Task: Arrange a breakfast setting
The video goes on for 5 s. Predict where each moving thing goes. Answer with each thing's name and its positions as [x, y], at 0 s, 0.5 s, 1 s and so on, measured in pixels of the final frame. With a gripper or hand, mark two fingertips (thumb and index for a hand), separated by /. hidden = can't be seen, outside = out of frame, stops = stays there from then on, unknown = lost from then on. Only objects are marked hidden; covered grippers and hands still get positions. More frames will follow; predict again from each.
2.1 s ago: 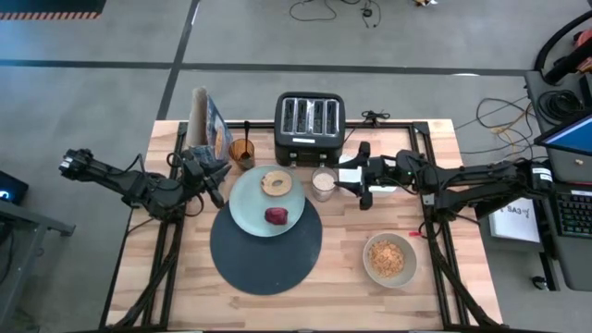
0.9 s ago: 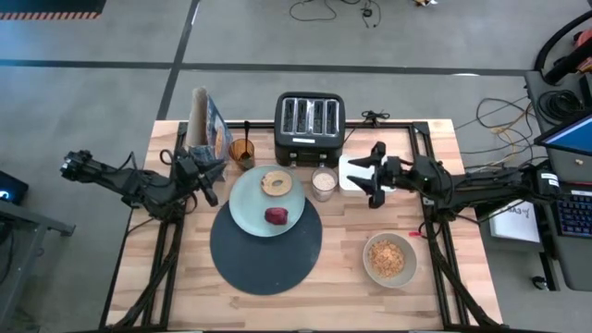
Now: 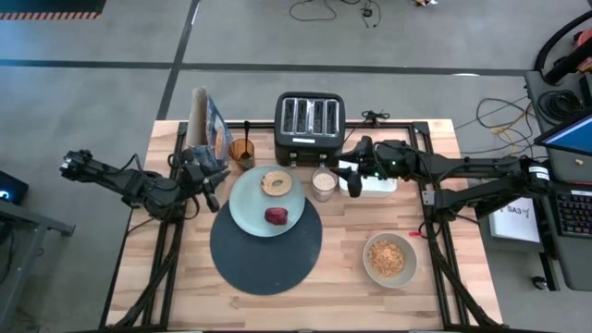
robot's left gripper: [229, 167]/[231, 170] [227, 165]/[228, 168] [226, 164]/[228, 167] [227, 165]/[229, 168] [226, 163]/[228, 166] [216, 154]/[218, 157] stops
robot's right gripper: [329, 168]/[333, 158] [332, 185]/[337, 176] [340, 213]/[345, 201] [321, 223]/[325, 210] [296, 190]/[301, 177] [260, 142]/[265, 130] [246, 129]/[252, 118] [242, 129]/[248, 119] [244, 125]/[245, 123] [243, 124]/[243, 124] [241, 117]/[242, 117]

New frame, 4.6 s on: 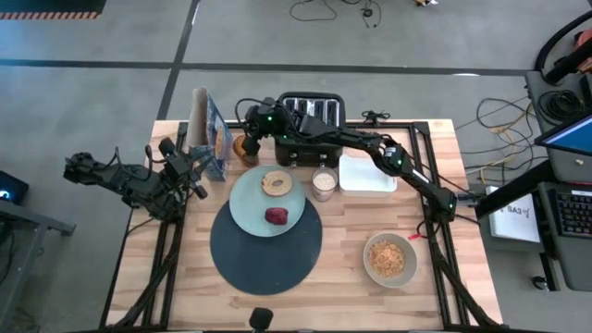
bowl of cereal: [389, 260] [389, 260] [389, 260] [389, 260] [389, 260] [389, 260] [386, 254] [362, 247] [339, 243] [324, 241] [309, 239]
robot's left gripper: [212, 152]/[214, 155] [212, 152]/[214, 155] [212, 152]/[215, 155] [213, 152]/[215, 155] [216, 156]/[219, 159] [221, 162]/[223, 165] stops
robot's right gripper: [243, 123]/[243, 122] [241, 117]/[241, 116] [249, 125]/[250, 125] [319, 200]/[320, 199] [351, 258]/[362, 254] [359, 261]/[367, 258] [362, 259]/[362, 259] [346, 257]/[346, 257] [308, 254]/[308, 254] [293, 257]/[293, 257] [292, 259]/[296, 252]

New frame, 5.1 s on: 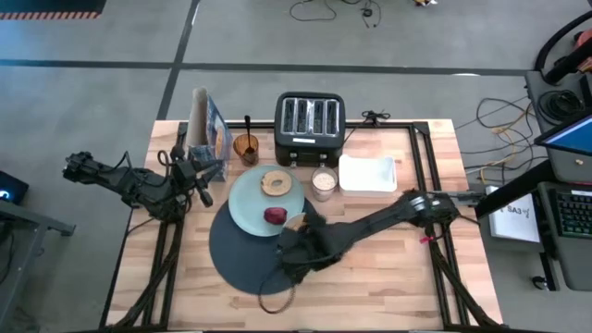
bowl of cereal: [306, 239] [305, 239] [305, 239] [285, 250] [270, 257] [262, 260] stops
robot's left gripper: [221, 161]/[223, 164] [233, 175]/[234, 177] [241, 177]/[242, 180] [244, 178]/[246, 181] [245, 178]/[246, 181] [241, 176]/[242, 179] [229, 168]/[231, 171] [209, 159]/[211, 162] [202, 157]/[204, 160] stops
robot's right gripper: [292, 250]/[296, 241] [322, 222]/[322, 219] [337, 218]/[337, 218] [313, 242]/[313, 242] [302, 247]/[302, 247] [294, 241]/[294, 241] [282, 180]/[282, 179] [257, 122]/[257, 122] [246, 121]/[248, 117] [244, 124]/[250, 115] [243, 120]/[248, 112]

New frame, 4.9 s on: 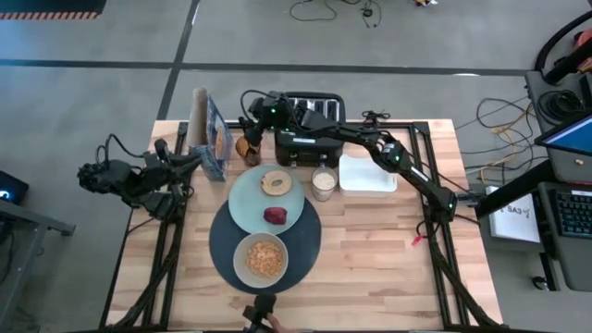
human hand: [259, 330]/[269, 314] [258, 331]/[267, 317] [257, 331]/[265, 320] [256, 331]/[263, 323] [253, 331]/[260, 322] [250, 331]/[256, 323] [249, 331]/[254, 326] outside outside outside outside
robot's left gripper: [201, 156]/[202, 159] [201, 156]/[202, 159] [201, 156]/[202, 159] [201, 156]/[202, 159] [201, 156]/[202, 159] [201, 156]/[202, 159] [201, 156]/[202, 159] [201, 156]/[202, 160] [206, 162]/[207, 165] [215, 145]/[217, 148] [238, 107]/[238, 107]
robot's right gripper: [244, 118]/[249, 110] [239, 127]/[244, 119] [241, 124]/[241, 123] [240, 118]/[241, 117] [238, 125]/[244, 115] [235, 126]/[240, 119] [236, 121]/[237, 120] [240, 116]/[240, 116] [257, 124]/[257, 124] [289, 151]/[289, 151] [308, 163]/[308, 163]

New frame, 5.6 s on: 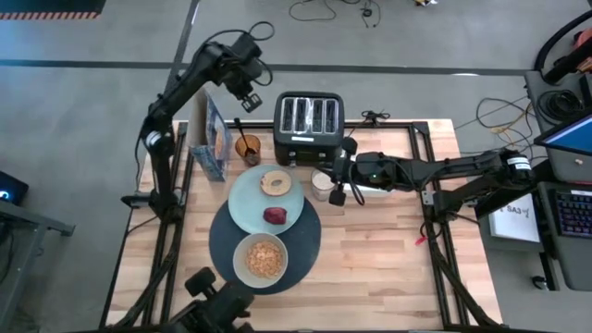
black spoon: [245, 140] [245, 140] [245, 140] [246, 140] [246, 138] [248, 133] [249, 130] [247, 128] [242, 128] [238, 128] [243, 148]
amber glass cup: [249, 150] [249, 150] [251, 149] [251, 149] [253, 147] [258, 142] [257, 137] stops
robot's left gripper: [246, 92]/[246, 92] [242, 112]/[246, 117] [233, 114]/[241, 125] [234, 117]/[241, 127] [231, 122]/[237, 131] [234, 124]/[234, 125] [231, 123]/[232, 123] [230, 121]/[230, 121] [227, 116]/[227, 116] [217, 117]/[217, 117] [218, 143]/[218, 143]
robot's right gripper: [316, 166]/[316, 166] [316, 165]/[316, 165] [316, 165]/[316, 165] [316, 165]/[316, 165] [317, 166]/[317, 166] [316, 166]/[316, 166] [316, 166]/[316, 166] [316, 166]/[316, 166] [316, 166]/[316, 166] [300, 158]/[300, 158] [284, 163]/[284, 163]

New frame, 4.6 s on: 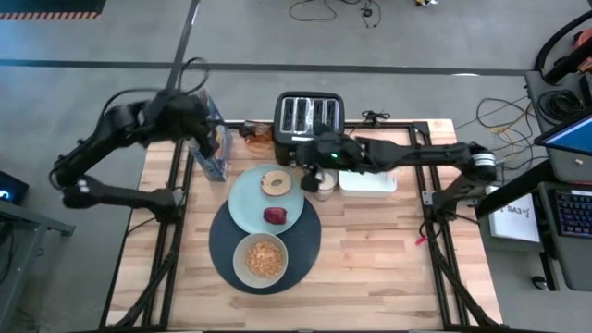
black spoon: [237, 128] [245, 153] [252, 179] [258, 193] [263, 199] [276, 205] [282, 209] stops
glass of milk: [324, 183] [324, 183] [324, 183] [324, 183] [324, 183] [324, 183] [324, 181] [326, 174] [331, 169] [339, 166] [339, 166]
white rectangular tray: [367, 175] [367, 175] [367, 175] [367, 175] [367, 175] [367, 175] [368, 175] [370, 175] [378, 175] [383, 175] [383, 174]
robot's left gripper: [217, 122]/[217, 122] [220, 150]/[220, 150] [242, 167]/[242, 167] [255, 168]/[255, 168] [256, 165]/[256, 168] [247, 158]/[249, 168] [246, 177]/[247, 187] [240, 173]/[242, 183] [235, 170]/[236, 181] [235, 169]/[237, 180] [231, 162]/[234, 172]
robot's right gripper: [294, 155]/[294, 155] [279, 170]/[279, 170] [255, 179]/[256, 170] [251, 176]/[252, 170] [253, 176]/[253, 176] [266, 180]/[266, 180] [296, 200]/[296, 199] [297, 205]/[297, 196] [296, 205]/[296, 196] [297, 198]/[298, 191] [295, 206]/[295, 196]

